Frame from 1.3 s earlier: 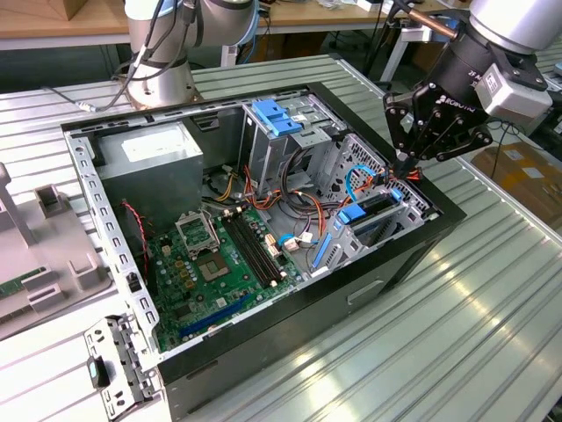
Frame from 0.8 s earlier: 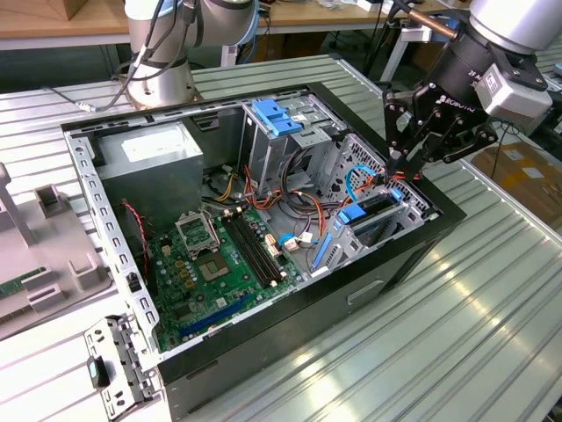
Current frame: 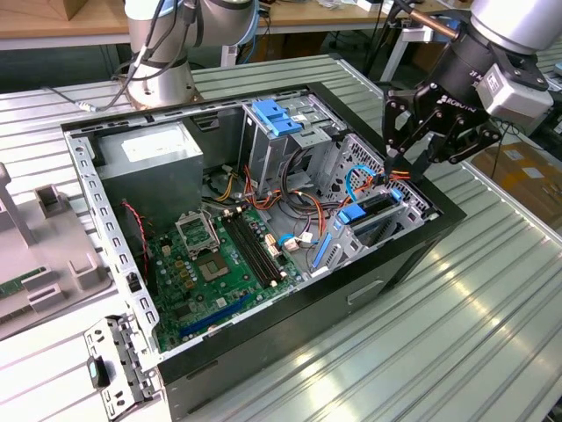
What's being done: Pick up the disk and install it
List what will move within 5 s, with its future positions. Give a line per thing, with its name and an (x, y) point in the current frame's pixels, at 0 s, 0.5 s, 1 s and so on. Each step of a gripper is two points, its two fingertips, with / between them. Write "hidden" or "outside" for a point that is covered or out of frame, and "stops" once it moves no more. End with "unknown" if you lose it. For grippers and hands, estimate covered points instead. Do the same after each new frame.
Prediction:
gripper: (389, 167)/(413, 174) (392, 167)/(416, 173) (396, 166)/(419, 173) (401, 165)/(423, 172) (404, 164)/(427, 171) (407, 164)/(429, 170) (409, 163)/(431, 169) (412, 163)/(434, 169) (414, 162)/(436, 168) (417, 162)/(438, 168) (422, 160)/(443, 166)

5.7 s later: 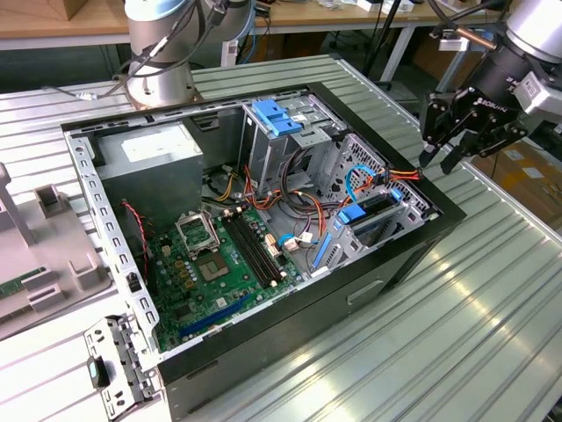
gripper: (425, 160)/(445, 166) (424, 162)/(444, 167) (421, 165)/(441, 169) (419, 167)/(439, 171) (417, 168)/(438, 172) stops

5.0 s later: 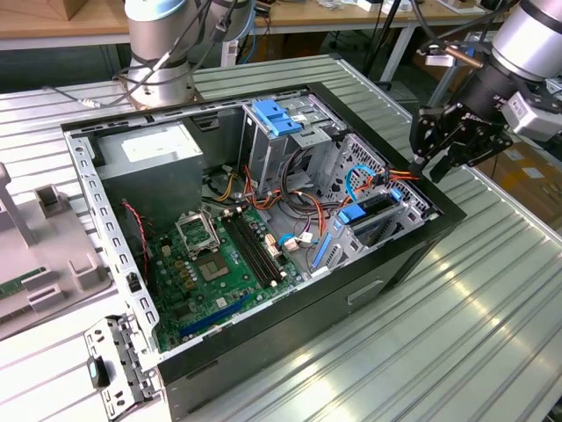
gripper: (415, 171)/(435, 175) (413, 173)/(433, 177) (413, 173)/(433, 177) (420, 175)/(426, 176) (420, 175)/(425, 176) (420, 175)/(425, 176) (420, 173)/(425, 174) (419, 166)/(423, 167) (417, 165)/(421, 166) (417, 165)/(421, 166) (409, 168)/(413, 169)

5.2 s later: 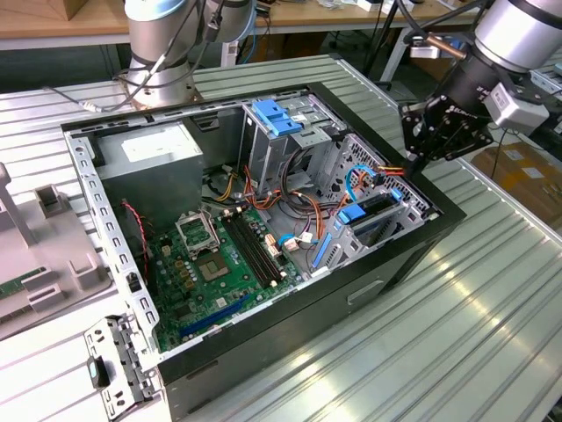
SATA power cable with black connector: (397, 171) (395, 172) (393, 173) (391, 173) (389, 174) (387, 175) (385, 176) (383, 177) (382, 179) (380, 182) (378, 184)
gripper: (408, 168)/(413, 169) (407, 169)/(411, 170) (405, 170)/(409, 171) (403, 171)/(407, 172) (401, 172)/(406, 173) (399, 172)/(404, 173) (397, 174)/(401, 175) (395, 174)/(400, 175) (393, 175)/(397, 176) (391, 178)/(396, 179) (391, 182)/(395, 183)

